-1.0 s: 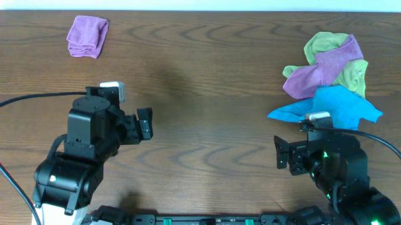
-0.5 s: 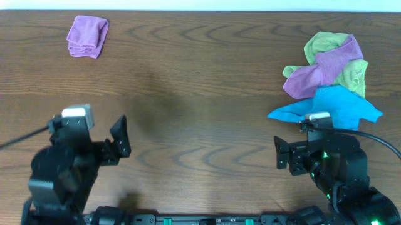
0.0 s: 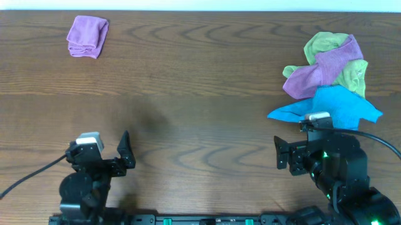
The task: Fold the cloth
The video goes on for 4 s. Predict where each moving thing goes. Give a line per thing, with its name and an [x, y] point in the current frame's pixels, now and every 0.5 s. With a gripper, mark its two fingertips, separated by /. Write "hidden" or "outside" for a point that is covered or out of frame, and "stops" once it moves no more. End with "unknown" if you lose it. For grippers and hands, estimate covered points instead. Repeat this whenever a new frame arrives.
robot's left gripper: [93, 136]/[127, 132] [102, 142]/[133, 139] [99, 142]/[130, 137] stops
robot's right gripper: [275, 138]/[312, 131] [275, 138]/[312, 131] [275, 138]/[312, 131] [275, 138]/[312, 131] [286, 135]/[324, 132] [290, 149]/[325, 153] [283, 154]/[315, 158] stops

